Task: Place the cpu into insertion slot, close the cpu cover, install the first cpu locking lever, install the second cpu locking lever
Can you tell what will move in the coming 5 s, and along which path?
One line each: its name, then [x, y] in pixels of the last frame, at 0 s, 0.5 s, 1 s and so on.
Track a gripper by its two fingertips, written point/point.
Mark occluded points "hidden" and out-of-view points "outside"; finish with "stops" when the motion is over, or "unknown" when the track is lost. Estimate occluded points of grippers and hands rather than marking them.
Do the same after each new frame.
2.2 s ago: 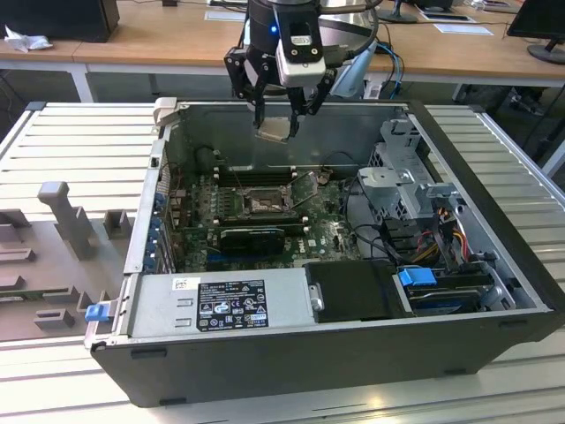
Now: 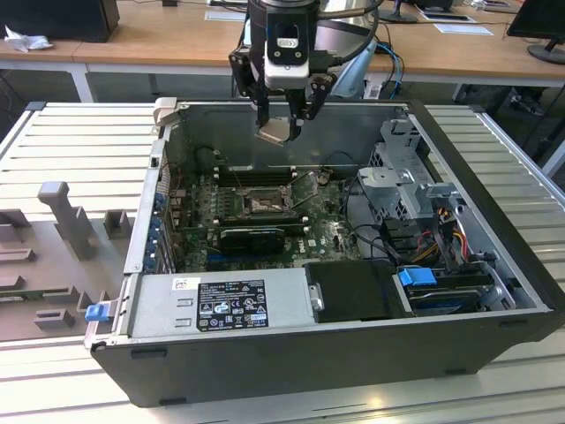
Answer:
silver square cpu: [275, 132] [276, 133] [277, 134] [277, 136] [277, 137] [277, 138] [278, 139] [278, 141] stops
gripper: [292, 138]/[265, 127] [292, 140]/[267, 128] [292, 143]/[269, 129] [292, 146]/[272, 131] [292, 147]/[273, 132] [291, 148]/[273, 133] [291, 150]/[274, 134] [291, 151]/[274, 135] stops

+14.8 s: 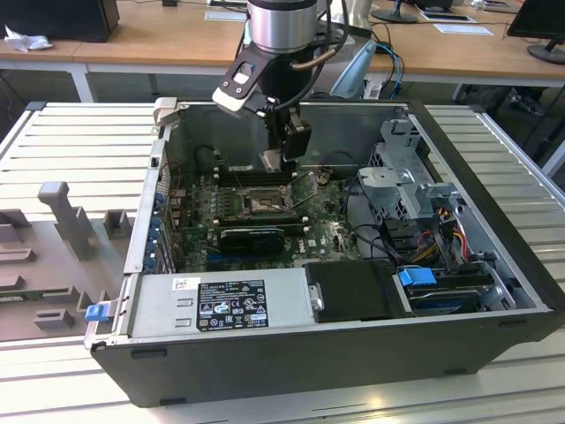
silver square cpu: [277, 160] [278, 161] [278, 162] [278, 163] [278, 164] [278, 166] [278, 167] [278, 169] [278, 171] stops
gripper: [286, 170]/[276, 152] [285, 172]/[277, 154] [285, 174]/[278, 155] [284, 175]/[278, 156] [284, 176]/[279, 157] [284, 177]/[279, 158] [284, 178]/[279, 159] [283, 179]/[279, 161] [283, 181]/[279, 162] [283, 184]/[279, 165] [283, 186]/[279, 168]

